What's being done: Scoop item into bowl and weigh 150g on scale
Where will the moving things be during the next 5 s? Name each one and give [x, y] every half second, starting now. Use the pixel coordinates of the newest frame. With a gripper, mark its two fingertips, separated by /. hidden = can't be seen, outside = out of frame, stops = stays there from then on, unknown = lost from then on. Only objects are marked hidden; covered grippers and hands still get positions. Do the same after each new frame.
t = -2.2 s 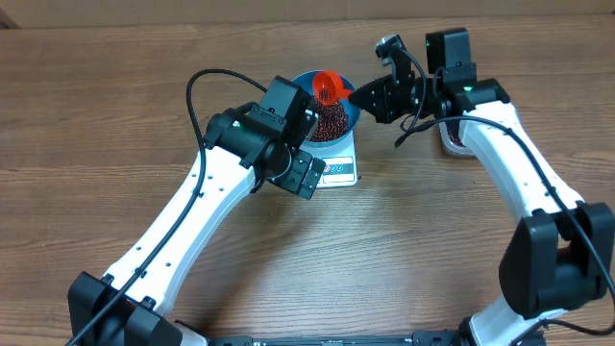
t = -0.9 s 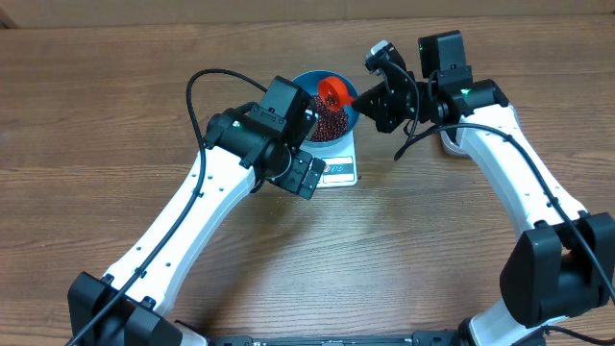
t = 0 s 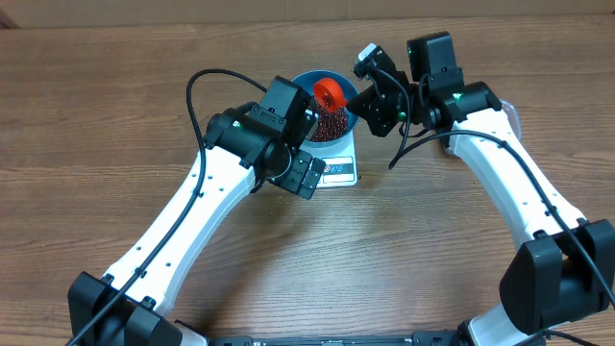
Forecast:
red scoop with blue handle tip: [340, 100] [341, 100] [342, 100] [342, 104] [345, 100] [422, 74] [493, 100] [509, 111] hidden [494, 117] [487, 125]
robot's right gripper: [351, 105]/[351, 105] [352, 105]/[352, 105] [352, 105]/[352, 105] [352, 110]/[352, 110] [353, 109]/[353, 109] [441, 79]/[441, 79] [508, 110]/[508, 110] [509, 118]/[509, 118] [501, 122]/[501, 122] [485, 117]/[485, 117] [486, 127]/[486, 127]

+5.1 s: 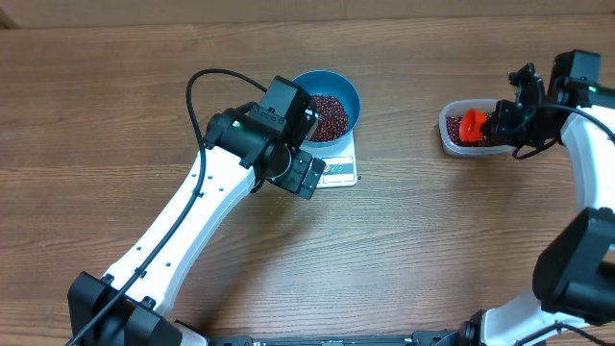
red scoop with blue handle tip: [483, 128] [477, 135] [476, 137] [476, 140] [476, 140] [476, 140] [476, 140] hidden [476, 140] stops
robot's right gripper: [482, 131]/[483, 131] [471, 136]/[498, 146] [482, 152]/[512, 165] [493, 131]/[526, 145] [395, 151]/[434, 131] [390, 154]/[428, 132] [398, 145]/[440, 120] [397, 176]/[440, 143] [387, 224]/[427, 187] [391, 227]/[434, 193] [392, 227]/[434, 193]

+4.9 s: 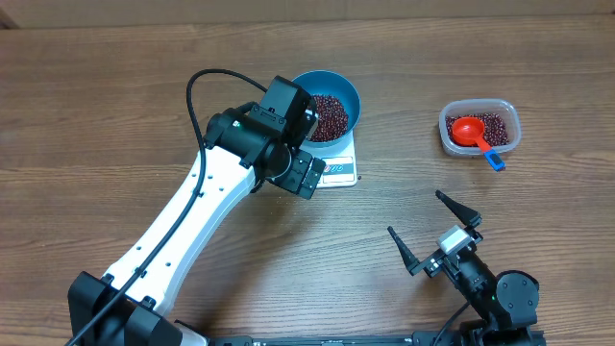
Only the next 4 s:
robot's left gripper: [267, 160]/[312, 181] [267, 160]/[312, 181] [246, 158]/[297, 182] [155, 172]/[217, 176] [154, 196]/[200, 189] [163, 205]/[203, 195] [169, 205]/[213, 200] [186, 200]/[236, 207] [186, 200]/[236, 207]

